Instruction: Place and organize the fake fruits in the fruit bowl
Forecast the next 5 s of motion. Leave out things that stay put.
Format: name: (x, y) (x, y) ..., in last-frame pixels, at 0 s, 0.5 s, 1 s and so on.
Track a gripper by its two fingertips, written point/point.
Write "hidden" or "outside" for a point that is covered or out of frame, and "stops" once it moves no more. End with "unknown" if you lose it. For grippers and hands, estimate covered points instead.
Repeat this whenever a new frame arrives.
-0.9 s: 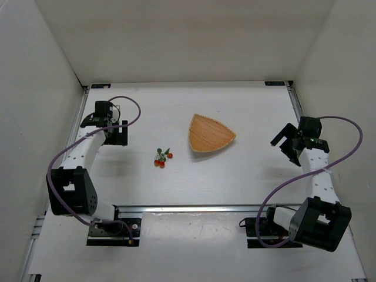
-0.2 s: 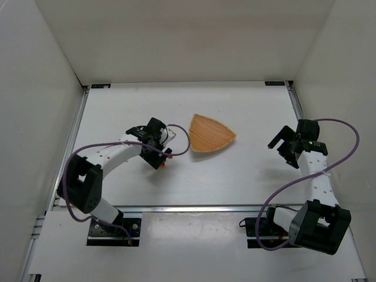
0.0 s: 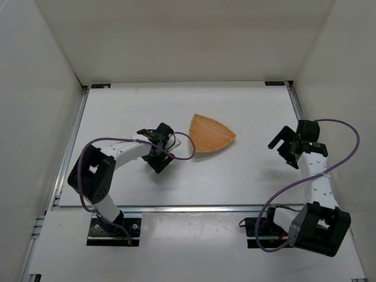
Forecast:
leafy sprig with red cherries: hidden hidden (162, 156) (164, 153) (166, 152) (166, 152) (164, 143) (189, 120) (202, 128) hidden hidden
robot's left gripper: (147, 160)/(157, 171) (151, 158)/(160, 167) (153, 158)/(159, 164) (158, 156)/(163, 161) (160, 157)/(164, 161) (160, 156)/(164, 160) (158, 146)/(161, 149) (184, 115)/(187, 118) (194, 122)/(205, 135) (133, 101)/(151, 108) (116, 120)/(135, 124)
robot's right gripper: (271, 147)/(287, 161) (270, 150)/(287, 163) (271, 150)/(287, 163) (271, 150)/(288, 164) (271, 152)/(288, 165) (271, 152)/(288, 165) (271, 152)/(288, 165) (271, 152)/(288, 165) (254, 153)/(272, 163) (187, 155)/(205, 150) (167, 159)/(183, 154)

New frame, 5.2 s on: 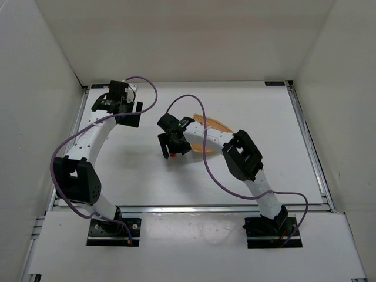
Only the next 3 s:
single red cherry with stem: (173, 154) (172, 154) (185, 146) (210, 134) stops
robot's left gripper: (116, 120)/(135, 124) (116, 120)/(135, 124) (115, 120)/(134, 124) (115, 120)/(134, 124) (112, 121)/(130, 125) (107, 124)/(126, 126) (107, 124)/(126, 127)
robot's right gripper: (167, 158)/(181, 154) (170, 155)/(173, 155) (173, 143)/(178, 142) (200, 138)/(213, 138) (233, 122)/(253, 128) (268, 142)/(284, 155) (266, 142)/(283, 155)

